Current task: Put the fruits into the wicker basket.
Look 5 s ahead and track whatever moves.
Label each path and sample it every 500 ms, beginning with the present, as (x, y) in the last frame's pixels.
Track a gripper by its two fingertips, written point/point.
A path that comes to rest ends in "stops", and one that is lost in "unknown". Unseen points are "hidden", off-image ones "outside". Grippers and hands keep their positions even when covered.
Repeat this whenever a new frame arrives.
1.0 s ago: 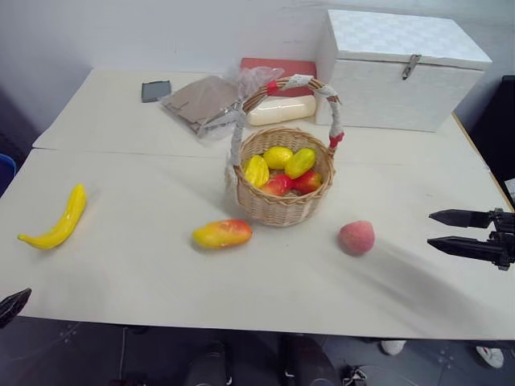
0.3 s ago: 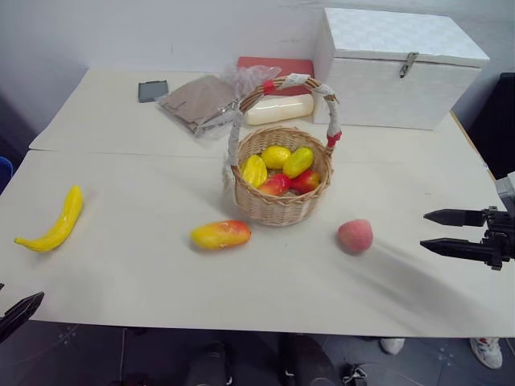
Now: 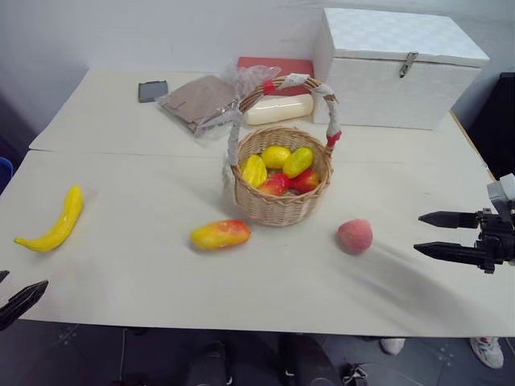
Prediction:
yellow banana: (56, 224) (52, 226) (53, 224) (61, 219) (150, 212) (307, 157) (313, 168) (310, 175) (323, 177) stops
yellow-red mango: (220, 235) (218, 238) (220, 236) (225, 232) (233, 232) (233, 232) (237, 231) (230, 232) (240, 231) (255, 217) (293, 182)
pink peach: (355, 236) (353, 235) (358, 236) (360, 233) (369, 236) (369, 236) (372, 239) (365, 236) (375, 240) stops
wicker basket: (282, 162) (280, 162) (284, 160) (288, 159) (297, 160) (298, 161) (302, 162) (294, 160) (307, 162) (305, 161) (303, 160)
left gripper: (48, 281)/(10, 272) (51, 204)/(7, 195) (80, 220)/(52, 214) (84, 219)/(64, 212) (170, 220)/(160, 203) (326, 165)/(315, 154) (330, 161)/(313, 140) (276, 175)/(266, 144) (228, 239)/(225, 208) (256, 229)/(244, 201) (298, 188)/(280, 162)
right gripper: (413, 246)/(418, 218) (389, 257)/(375, 195) (380, 257)/(366, 187) (373, 243)/(370, 175) (372, 227)/(383, 175) (365, 234)/(389, 187) (361, 220)/(388, 175) (356, 213)/(382, 169) (356, 221)/(379, 177) (356, 221)/(380, 178) (356, 224)/(381, 181)

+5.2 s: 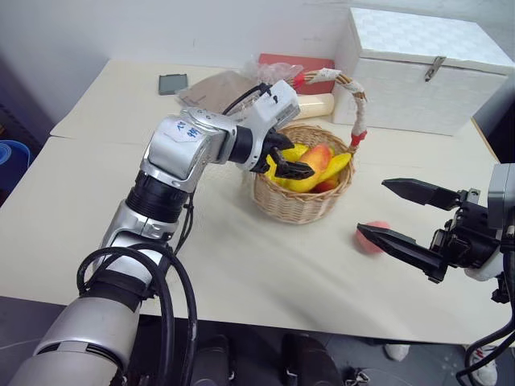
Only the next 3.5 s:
yellow banana: (320, 175) (319, 177) (318, 176) (313, 175) (311, 175) (311, 175) (309, 172) (312, 169)
yellow-red mango: (308, 168) (290, 166) (288, 166) (283, 166) (281, 165) (281, 165) (280, 161) (282, 156)
pink peach: (373, 237) (373, 237) (373, 237) (363, 214) (341, 187) (311, 174) (301, 171) (303, 162)
wicker basket: (303, 160) (303, 162) (302, 161) (296, 160) (294, 159) (295, 159) (294, 155) (299, 150)
left gripper: (315, 172)/(295, 146) (269, 193)/(266, 150) (225, 221)/(234, 173) (224, 212)/(232, 164) (227, 200)/(231, 152) (227, 190)/(227, 144) (229, 185)/(225, 139) (232, 183)/(228, 138)
right gripper: (356, 225)/(381, 183) (372, 232)/(402, 201) (365, 231)/(397, 219) (350, 212)/(381, 201) (320, 182)/(351, 168) (308, 153)/(342, 140) (337, 142)/(362, 135) (335, 137)/(344, 133)

